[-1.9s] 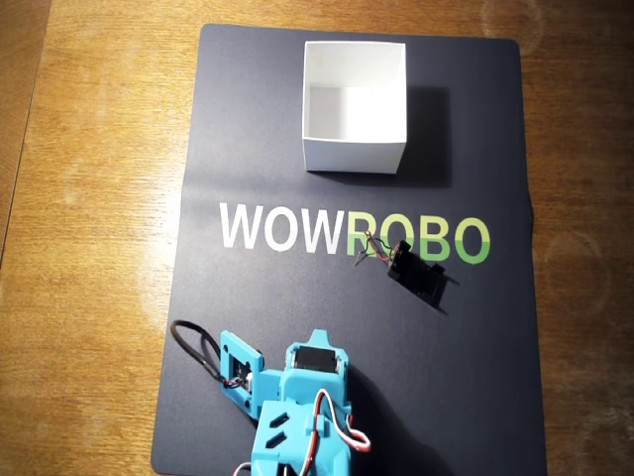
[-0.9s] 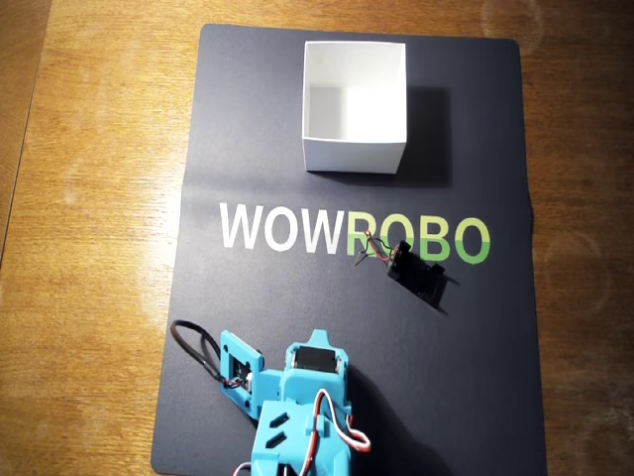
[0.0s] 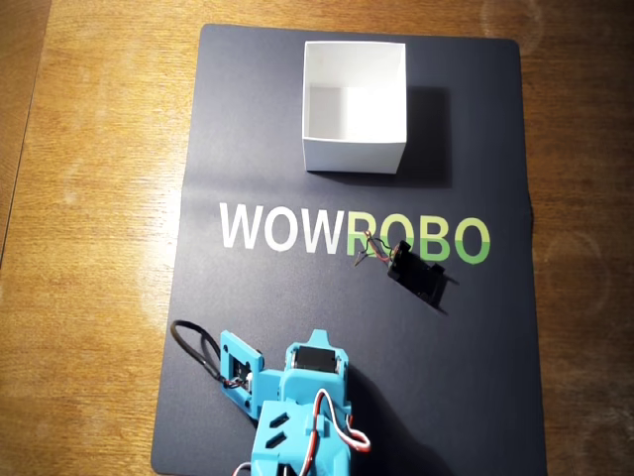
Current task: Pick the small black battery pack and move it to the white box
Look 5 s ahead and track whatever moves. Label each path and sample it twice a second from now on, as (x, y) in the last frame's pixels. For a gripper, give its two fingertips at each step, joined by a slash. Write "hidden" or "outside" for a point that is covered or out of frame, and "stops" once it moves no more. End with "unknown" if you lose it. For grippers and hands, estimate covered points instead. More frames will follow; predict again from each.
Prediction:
blue robot gripper: (320, 330)/(319, 338) (320, 330)/(319, 338) (316, 331)/(316, 339) (323, 270)/(323, 280) (378, 230)/(377, 242) (412, 228)/(411, 242) (422, 229)/(425, 252) (430, 245)/(428, 276) (434, 253)/(428, 290) (433, 253)/(424, 293) (433, 256)/(419, 296)

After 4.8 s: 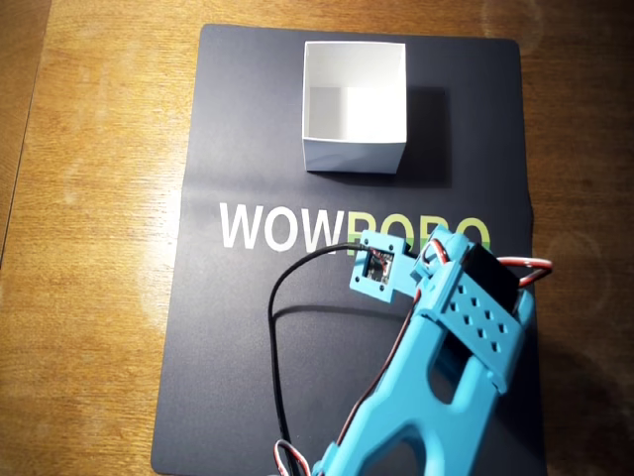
small black battery pack: hidden hidden (416, 273) (418, 275) (419, 282) (420, 287) (419, 290) (419, 290) (421, 292) (421, 292) hidden
blue robot gripper: (434, 255)/(420, 296) (432, 257)/(418, 297) (423, 261)/(411, 299) (423, 263)/(412, 301) (422, 273)/(412, 302) (420, 278)/(413, 303) (418, 278)/(414, 304) (417, 278)/(412, 306) (426, 281)/(420, 308) (426, 283)/(420, 308) (428, 287)/(422, 306)

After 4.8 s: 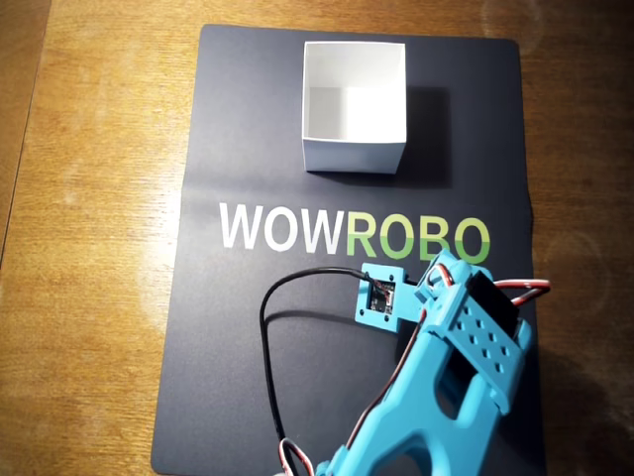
small black battery pack: hidden hidden hidden (414, 197) hidden (414, 197) (414, 197) (417, 210) (419, 222) (420, 228) (420, 235)
blue robot gripper: (428, 287)/(422, 306) (427, 287)/(422, 305) (398, 242)/(401, 261) (380, 151)/(385, 170) (396, 150)/(401, 169) (417, 157)/(421, 205) (418, 179)/(425, 226) (420, 201)/(423, 244) (423, 212)/(420, 252) (424, 218)/(418, 252) (425, 224)/(416, 252)

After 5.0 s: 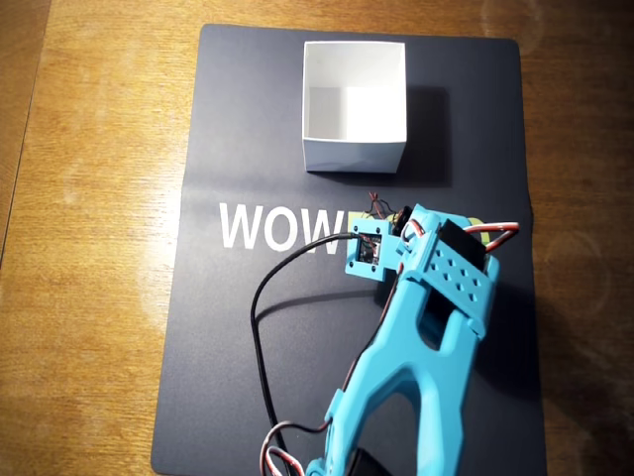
small black battery pack: (420, 235) (419, 239) (417, 232) (415, 175) hidden (344, 124) stops
blue robot gripper: (425, 224)/(416, 252) (425, 228)/(414, 254) (423, 222)/(412, 245) (418, 164)/(411, 187) (375, 88)/(379, 118) (373, 127)/(379, 160) (355, 211)/(356, 235) (313, 306)/(313, 318) (311, 317)/(311, 326) stops

